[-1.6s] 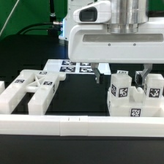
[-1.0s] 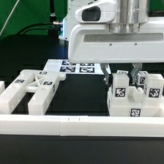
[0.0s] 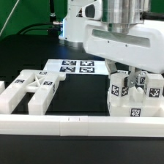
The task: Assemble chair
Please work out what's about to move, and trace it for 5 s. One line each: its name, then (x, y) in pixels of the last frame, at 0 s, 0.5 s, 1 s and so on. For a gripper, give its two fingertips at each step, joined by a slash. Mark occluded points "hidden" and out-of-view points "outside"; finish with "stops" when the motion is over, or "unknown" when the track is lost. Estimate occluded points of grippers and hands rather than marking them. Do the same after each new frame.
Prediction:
white chair seat: (135, 103) (135, 103) (135, 103) (135, 103) (135, 103) (131, 103) (130, 103) (126, 104) (123, 104) stops
white chair leg: (120, 89) (120, 89) (120, 89) (120, 89) (120, 89) (117, 89) (116, 89) (110, 89) (106, 89) stops
white chair leg: (154, 90) (154, 90) (154, 90) (153, 90) (153, 90) (150, 91) (150, 92) (144, 95) (140, 97) stops
gripper: (116, 81)/(127, 85) (116, 80)/(128, 86) (105, 80)/(135, 86) (103, 82)/(136, 84) (101, 84)/(132, 82) (107, 84)/(125, 82) (109, 83)/(124, 83) (106, 81)/(119, 84) (98, 80)/(117, 85) (94, 72)/(125, 78) (92, 73)/(124, 78)

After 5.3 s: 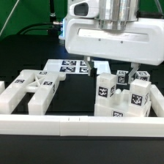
white chair seat: (122, 105) (122, 105) (122, 105) (121, 104) (124, 101) (123, 102) (122, 104) stops
white chair leg: (139, 97) (139, 97) (139, 97) (139, 95) (143, 93) (142, 93) (141, 94) (141, 94) (141, 94) (141, 94) (142, 92)
gripper: (95, 77)/(125, 82) (94, 88)/(122, 93) (93, 96)/(122, 102) (95, 99)/(118, 104) (100, 98)/(113, 101) (101, 84)/(105, 85) (98, 81)/(98, 81) (93, 81)/(104, 83) (91, 85)/(120, 89) (90, 98)/(119, 102) (95, 100)/(113, 103)

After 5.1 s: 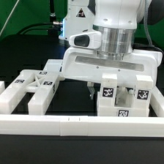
white chair seat: (122, 104) (120, 100) (107, 85) (102, 86) (100, 84) (96, 80) (95, 79) (95, 80) (93, 79) stops
white chair leg: (108, 89) (107, 86) (91, 68) (85, 79) (83, 84) (78, 87) (75, 93) (76, 96) (74, 96) stops
white chair leg: (143, 92) (142, 88) (129, 70) (121, 80) (118, 85) (111, 89) (105, 98) (104, 102) (103, 101) stops
gripper: (96, 100)/(113, 103) (95, 96)/(110, 98) (82, 80)/(97, 82) (78, 76)/(93, 78) (80, 72)/(94, 74) (76, 65)/(90, 68) (73, 66)/(87, 69) (64, 68)/(90, 75) (58, 67)/(85, 74) (56, 74)/(85, 81) (38, 79)/(69, 81)

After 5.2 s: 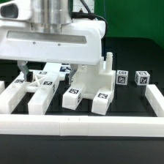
white chair backrest: (31, 89) (31, 89) (31, 89) (31, 89) (30, 90) (28, 90) (30, 76) (32, 58) (40, 54) (50, 42) (68, 36)
gripper: (32, 81)/(64, 83) (21, 85)/(52, 87) (19, 88)/(50, 88) (21, 99)/(51, 99) (24, 105)/(54, 106) (29, 105)/(44, 105) (29, 97)/(42, 97) (36, 67)/(50, 67) (38, 64)/(52, 64) (44, 50)/(57, 50) (82, 44)/(95, 44)

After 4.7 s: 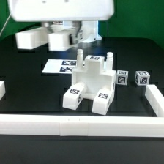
white chair seat: (93, 79) (93, 79) (93, 79) (93, 79) (93, 78) (92, 78) (93, 79) (94, 78) (97, 78) stops
white chair leg: (74, 96) (74, 96) (74, 96) (74, 96) (73, 95) (72, 94) (73, 95) (73, 94) (75, 93) stops
white chair leg: (103, 101) (103, 101) (103, 101) (103, 101) (101, 100) (99, 100) stops
white chair backrest: (56, 35) (77, 37) (89, 39) (96, 42) (96, 43) (95, 43) (96, 43) (97, 44) (103, 43) (103, 44) (102, 43)
gripper: (57, 44)/(70, 44) (87, 45)/(100, 46) (97, 48)/(110, 49) (100, 51)/(114, 51) (101, 52)/(114, 53) (101, 53)/(115, 53) (99, 54)/(113, 54) (100, 54)/(113, 55) (96, 53)/(109, 54) (97, 55)/(109, 56) (95, 54)/(107, 56)

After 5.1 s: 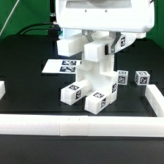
white chair seat: (96, 78) (97, 78) (96, 78) (91, 79) (89, 80) (90, 80) (91, 80) (93, 79) stops
white chair leg: (75, 92) (76, 93) (74, 92) (69, 94) (66, 97) (66, 94) (64, 90) (66, 86) (67, 85) stops
white chair leg: (98, 100) (99, 101) (97, 100) (93, 101) (93, 103) (90, 102) (86, 100) (87, 96) (88, 94) stops
white chair backrest: (101, 42) (102, 45) (101, 51) (94, 60) (91, 65) (93, 64) (96, 64) (99, 64) (101, 64) stops
gripper: (95, 53)/(107, 54) (97, 56)/(109, 57) (96, 62)/(107, 63) (90, 71)/(102, 73) (90, 76)/(102, 78) (85, 79)/(108, 83) (80, 76)/(108, 81) (80, 51)/(109, 55) (81, 52)/(110, 56) (75, 71)/(104, 76) (74, 74)/(103, 80)

